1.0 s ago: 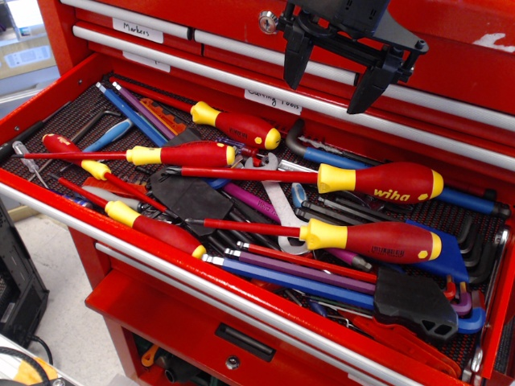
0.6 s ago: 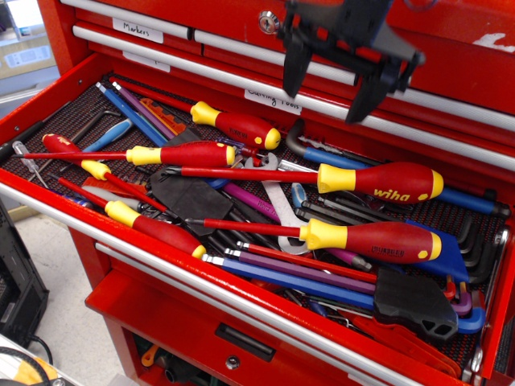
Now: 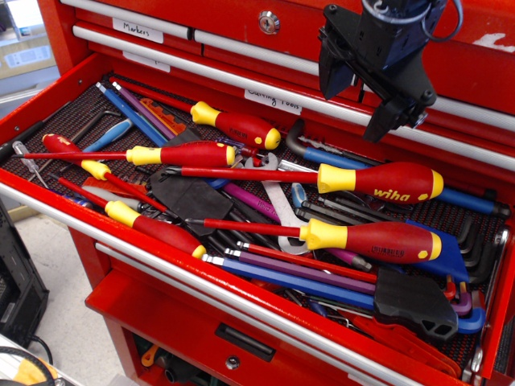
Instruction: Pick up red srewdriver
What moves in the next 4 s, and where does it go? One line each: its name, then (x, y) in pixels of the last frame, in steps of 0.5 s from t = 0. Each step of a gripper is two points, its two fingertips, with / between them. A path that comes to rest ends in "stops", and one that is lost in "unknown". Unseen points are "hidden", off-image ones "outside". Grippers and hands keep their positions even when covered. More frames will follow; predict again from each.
large red Wiha screwdriver: (351, 179) (351, 179) (351, 179) (351, 179) (354, 186) (347, 183) (335, 138) (339, 76) (339, 18)
medium red and yellow screwdriver: (357, 238) (357, 238) (357, 238) (357, 238) (356, 235) (353, 236) (343, 231) stops
black robot gripper: (327, 99)/(369, 141) (333, 128)/(363, 169) (337, 158)/(364, 199) (335, 173)/(361, 210) (347, 179)/(370, 213) (345, 178)/(364, 207) (326, 128)/(342, 154) (321, 63)/(334, 87) (326, 2)/(336, 25)

